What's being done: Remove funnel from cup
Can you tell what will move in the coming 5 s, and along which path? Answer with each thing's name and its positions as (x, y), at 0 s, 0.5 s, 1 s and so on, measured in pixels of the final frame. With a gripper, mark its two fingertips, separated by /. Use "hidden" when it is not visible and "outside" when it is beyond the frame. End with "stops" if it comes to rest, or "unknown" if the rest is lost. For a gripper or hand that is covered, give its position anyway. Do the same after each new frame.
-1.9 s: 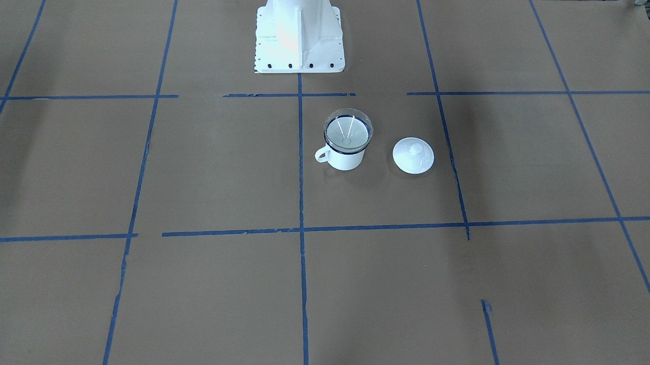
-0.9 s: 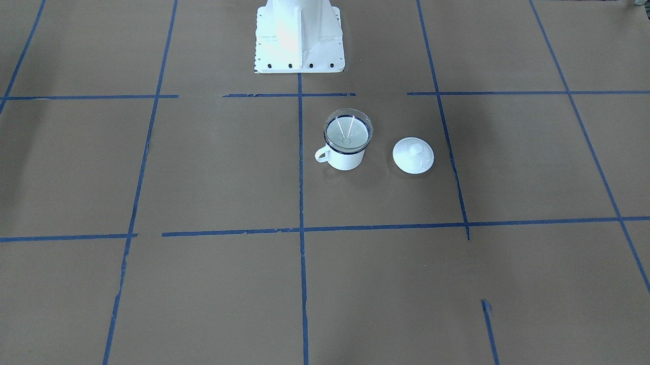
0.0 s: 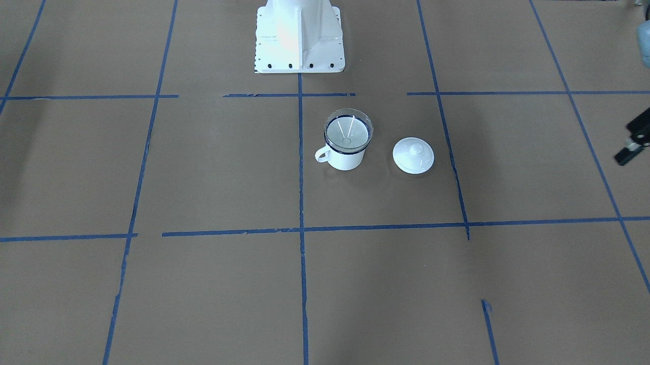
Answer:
clear plastic funnel: (348, 131) (348, 131) (348, 131) (348, 131) (350, 130) (353, 130) (355, 129) (370, 164) (384, 198) (398, 234) (414, 270)
robot's left gripper: outside/(623, 164) (484, 179)/(447, 178) (375, 146)/(338, 155) (346, 144)/(311, 155) (341, 142)/(309, 151) (334, 145)/(321, 149) (334, 131)/(333, 131) (345, 120)/(343, 121) (365, 194)/(364, 195) (399, 274)/(398, 275) (424, 298)/(424, 299)

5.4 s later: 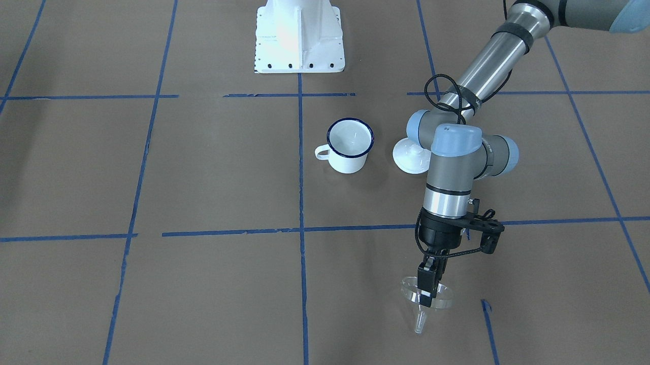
robot's left gripper: (430, 297)/(426, 303) (446, 236)/(419, 244) (476, 176)/(438, 181) (453, 153)/(418, 155) (443, 153)/(409, 155) (439, 157)/(406, 158) (435, 154)/(402, 155) (433, 152)/(400, 153) (432, 152)/(400, 153) (428, 153)/(404, 154) (429, 151)/(407, 152)

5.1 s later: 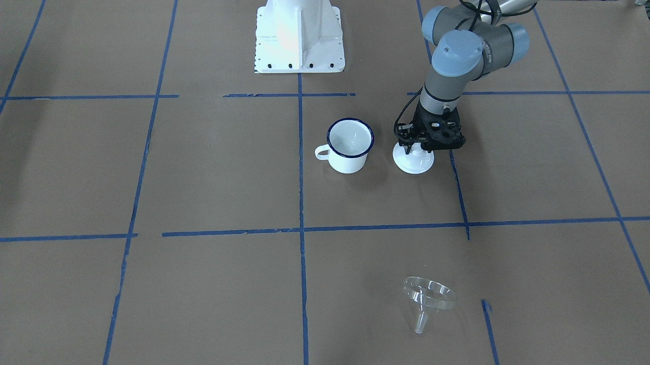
white round lid: (413, 155) (410, 143) (406, 131) (384, 127) (354, 130) stops
robot's left gripper: (428, 151)/(408, 152) (422, 151)/(410, 151) (421, 132)/(408, 133) (392, 115)/(378, 118) (365, 125)/(351, 128) (360, 125)/(346, 129) (359, 125)/(346, 128) (359, 126)/(345, 129) (360, 130)/(347, 133) (362, 130)/(346, 133) (374, 123)/(338, 130)

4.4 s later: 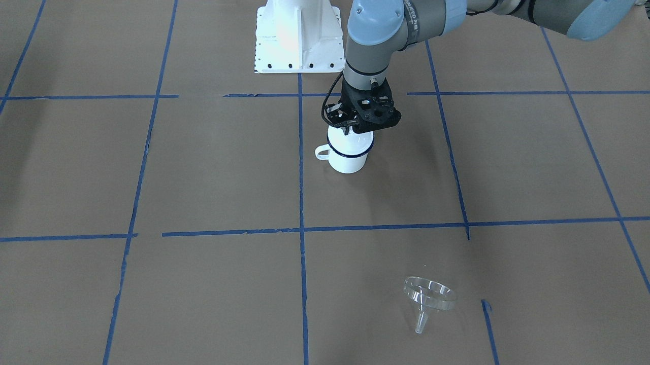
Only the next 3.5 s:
robot's left gripper: (361, 130)/(347, 133) (371, 124)/(337, 132) (396, 121)/(358, 126) (503, 135)/(458, 133) outside/(622, 129) outside outside outside

